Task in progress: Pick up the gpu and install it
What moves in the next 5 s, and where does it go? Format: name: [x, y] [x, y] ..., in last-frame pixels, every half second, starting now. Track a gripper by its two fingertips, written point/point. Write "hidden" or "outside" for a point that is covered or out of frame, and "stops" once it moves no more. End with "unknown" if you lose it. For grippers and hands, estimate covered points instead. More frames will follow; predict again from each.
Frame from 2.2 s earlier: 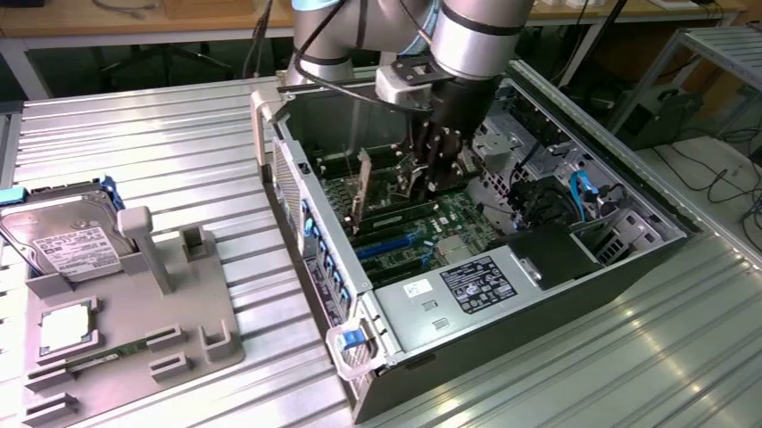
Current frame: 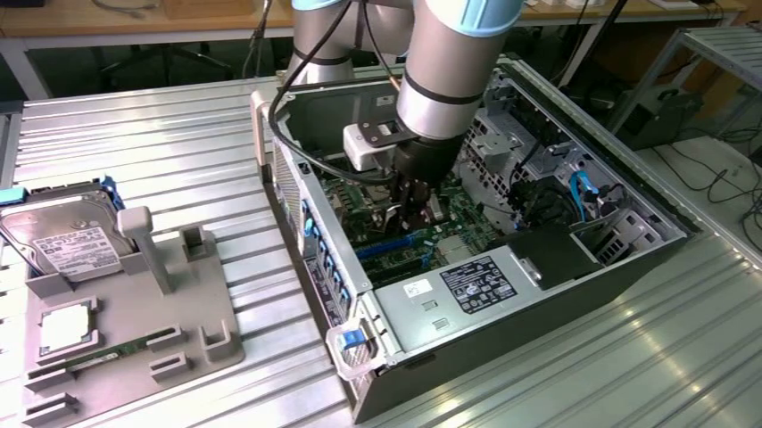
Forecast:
gripper: [397, 221]/[403, 231] [395, 222]/[401, 232] [394, 224]/[399, 235] [392, 226]/[398, 236] [391, 228]/[397, 238] [390, 230]/[396, 240] stops

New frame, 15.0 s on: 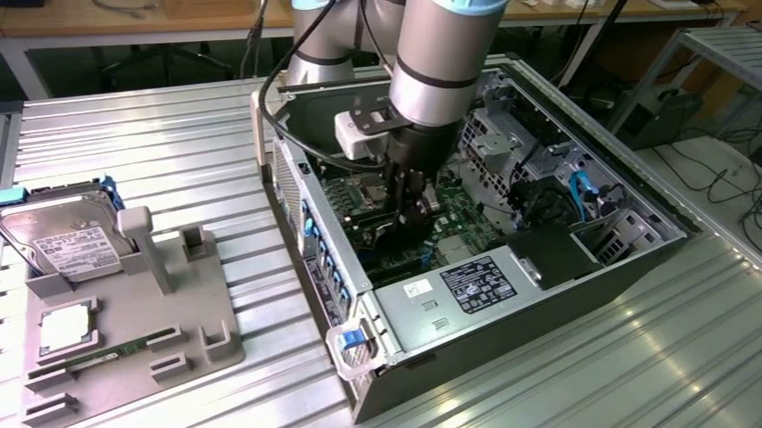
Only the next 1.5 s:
gripper: [393, 209]/[401, 224] [396, 199]/[405, 213] [398, 200]/[404, 210] [401, 205]/[401, 205]

